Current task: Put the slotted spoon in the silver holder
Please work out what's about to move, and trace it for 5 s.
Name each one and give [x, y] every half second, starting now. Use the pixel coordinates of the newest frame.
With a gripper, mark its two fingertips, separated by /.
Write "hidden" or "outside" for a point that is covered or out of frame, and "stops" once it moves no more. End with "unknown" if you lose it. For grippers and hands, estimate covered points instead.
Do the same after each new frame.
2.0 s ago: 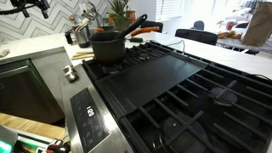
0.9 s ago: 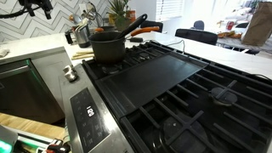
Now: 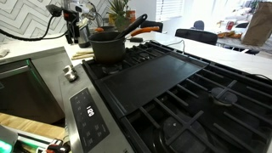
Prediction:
wooden slotted spoon: [94, 51] [94, 51] [94, 51] [94, 51] [94, 51] [94, 51] [94, 51] [94, 50] [94, 48] [94, 41] [92, 32]
gripper: [77, 43]/[72, 39] [85, 50]/[84, 44] [87, 49]/[86, 43] [92, 51]/[92, 45] [94, 51]/[94, 45] [96, 52]/[96, 49] [97, 53]/[97, 50] [97, 53]/[98, 51] [98, 50]/[98, 49] [95, 43]/[95, 41] [93, 33]/[92, 32]

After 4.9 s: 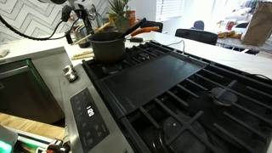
wooden slotted spoon: [92, 33] [89, 23] [86, 17] [85, 14] [83, 11] [88, 13] [90, 15] [88, 17] [86, 19] [85, 21] [85, 22]
gripper: [93, 35]/[93, 33] [89, 25]/[88, 24] [86, 18]/[85, 17] [83, 11]/[82, 9] [85, 9]/[84, 7] [89, 12]/[88, 11] [90, 17]/[89, 15] [88, 19]/[87, 18] [86, 22]/[85, 21] [84, 24]/[83, 24] [82, 25]/[81, 23]

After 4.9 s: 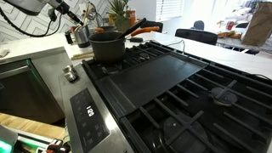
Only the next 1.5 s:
gripper: [83, 24]/[82, 23] [80, 24]/[77, 21] [72, 23]/[71, 21] [67, 24]/[65, 24]

